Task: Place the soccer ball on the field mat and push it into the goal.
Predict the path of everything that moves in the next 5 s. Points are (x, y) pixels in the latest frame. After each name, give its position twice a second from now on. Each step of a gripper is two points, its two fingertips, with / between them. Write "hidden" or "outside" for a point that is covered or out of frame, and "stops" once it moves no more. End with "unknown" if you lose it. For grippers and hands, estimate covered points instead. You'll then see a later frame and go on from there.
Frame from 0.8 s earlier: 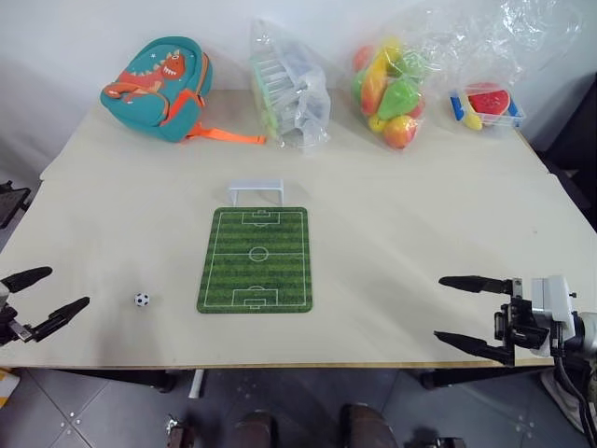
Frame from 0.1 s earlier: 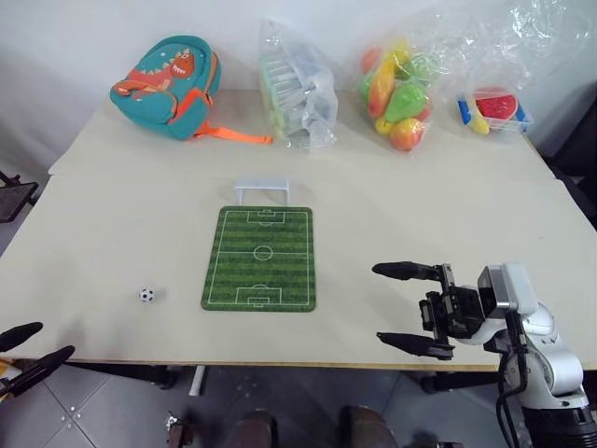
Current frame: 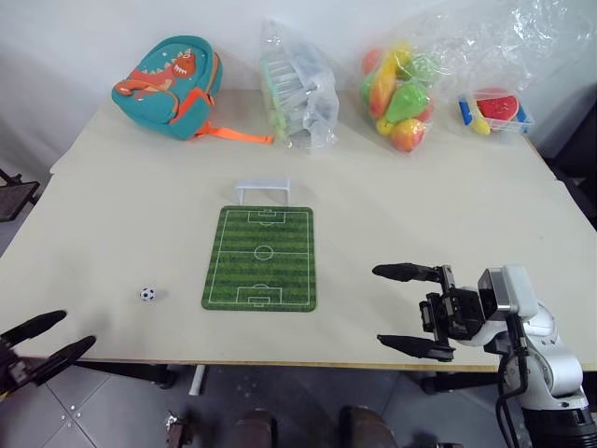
small black and white soccer ball: (147, 294) (143, 297) (146, 294) (187, 273) (238, 285) (256, 294) (254, 296) (257, 290) (262, 284) (264, 260) (266, 227)
left gripper: (66, 313)/(96, 338) (115, 297)/(137, 317) (150, 285)/(164, 299) (197, 264)/(204, 277) (249, 277)/(251, 291) (268, 283)/(269, 303) (254, 269)/(255, 301) (257, 274)/(257, 298) (262, 283)/(263, 295) (253, 263)/(256, 268) (219, 253)/(224, 257)
right gripper: (372, 271)/(377, 337) (374, 268)/(375, 330) (376, 267)/(374, 328) (391, 267)/(385, 325) (394, 258)/(383, 314) (392, 251)/(378, 306) (390, 253)/(378, 309) (395, 264)/(384, 318) (401, 276)/(391, 327) (406, 268)/(390, 314) (410, 248)/(384, 287)

